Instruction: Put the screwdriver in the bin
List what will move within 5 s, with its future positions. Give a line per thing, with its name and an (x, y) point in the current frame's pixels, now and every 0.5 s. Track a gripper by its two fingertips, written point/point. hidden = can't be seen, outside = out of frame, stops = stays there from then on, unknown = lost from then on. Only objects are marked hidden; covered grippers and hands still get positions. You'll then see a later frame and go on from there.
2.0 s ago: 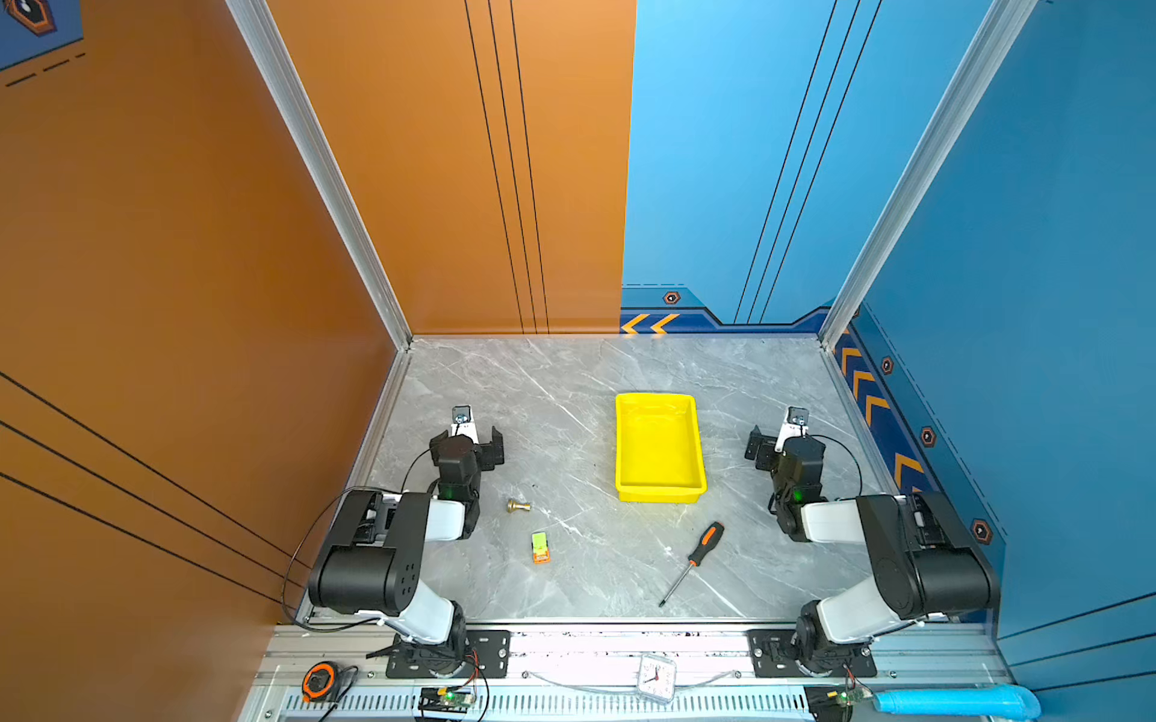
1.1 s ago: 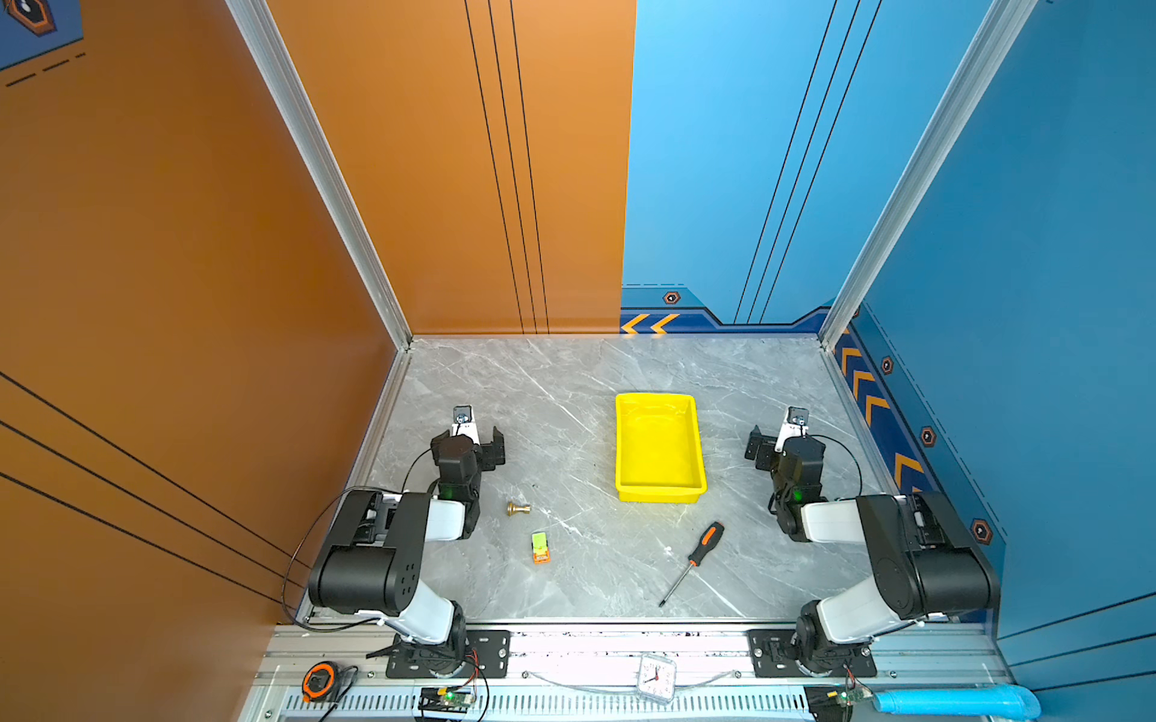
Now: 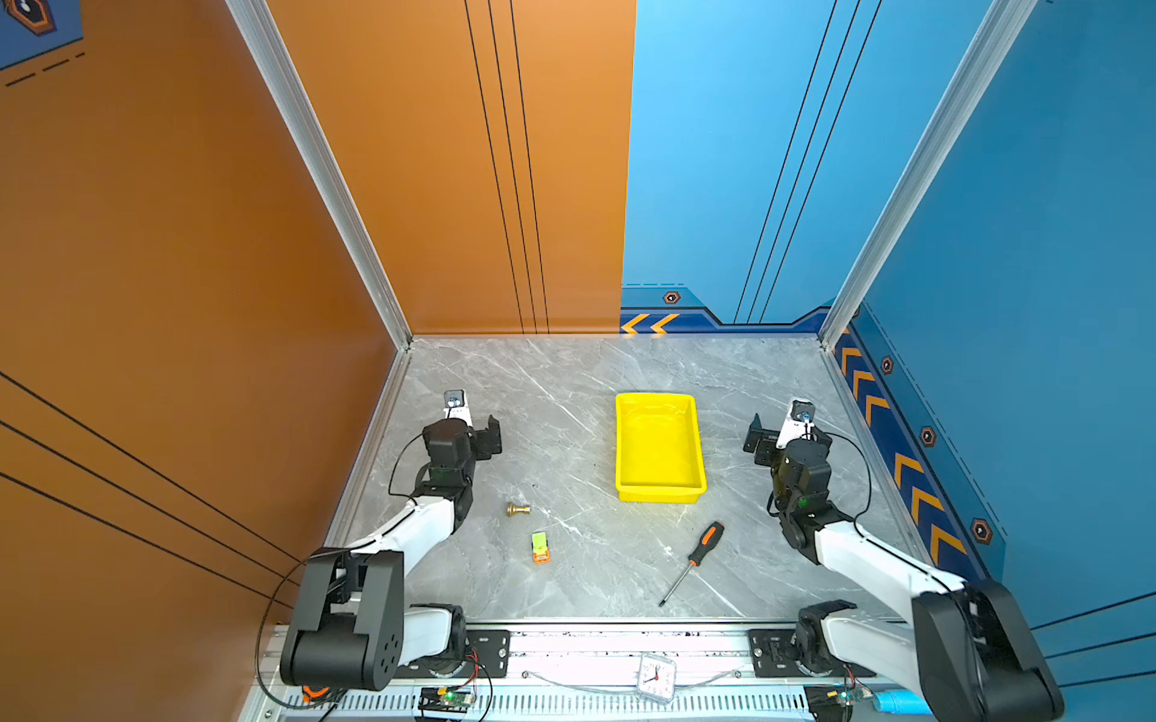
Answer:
black and orange screwdriver: (694, 561) (694, 561) (694, 561) (694, 561) (694, 561) (694, 561) (699, 565) (710, 556) (737, 511) (699, 435) (661, 437)
left gripper: (439, 421)/(491, 417) (463, 439)/(516, 435) (491, 455)/(544, 453) (503, 465)/(556, 465) (503, 470)/(555, 470) (499, 473)/(551, 473) (495, 471)/(547, 471) (497, 466)/(549, 466) (502, 467)/(555, 467) (508, 460)/(560, 460) (515, 449)/(567, 449)
right gripper: (757, 415)/(811, 422) (766, 454)/(812, 469) (746, 505)/(788, 525) (708, 523)/(747, 545) (689, 527)/(727, 549) (685, 531)/(721, 552) (699, 541)/(713, 549) (712, 531)/(726, 538) (739, 486)/(753, 491) (694, 413)/(706, 414) (654, 419)/(667, 419)

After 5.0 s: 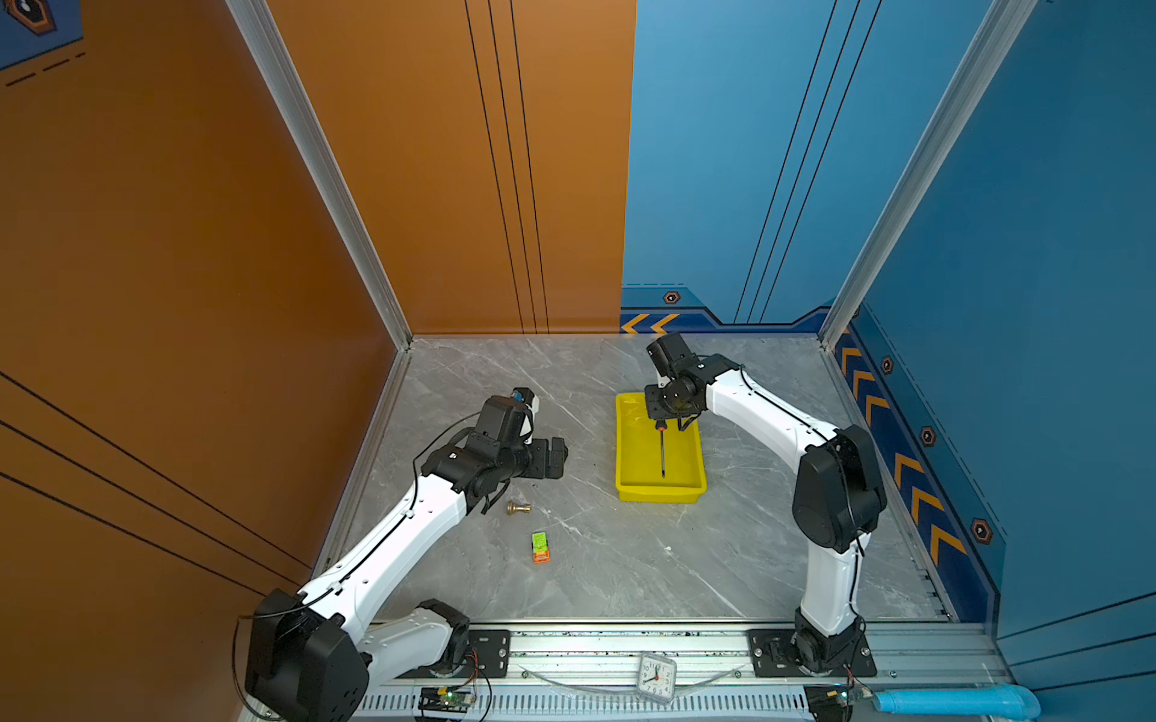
left gripper: (515, 449)/(567, 449) (515, 449)/(567, 449) (513, 449)/(565, 449) (509, 453)/(561, 453) (505, 454)/(557, 453) (485, 449)/(538, 447) (446, 448)/(498, 446) (434, 456)/(487, 453) (435, 450)/(488, 446) (443, 437)/(495, 435) (444, 431)/(495, 430)
right gripper: (654, 419)/(667, 419) (643, 431)/(656, 431) (641, 439)/(654, 439) (641, 439)/(655, 439) (638, 433)/(664, 433) (659, 413)/(700, 413) (732, 428)/(783, 429) (753, 448)/(804, 451) (756, 442)/(807, 448) (750, 430)/(800, 435) (755, 424)/(806, 430)

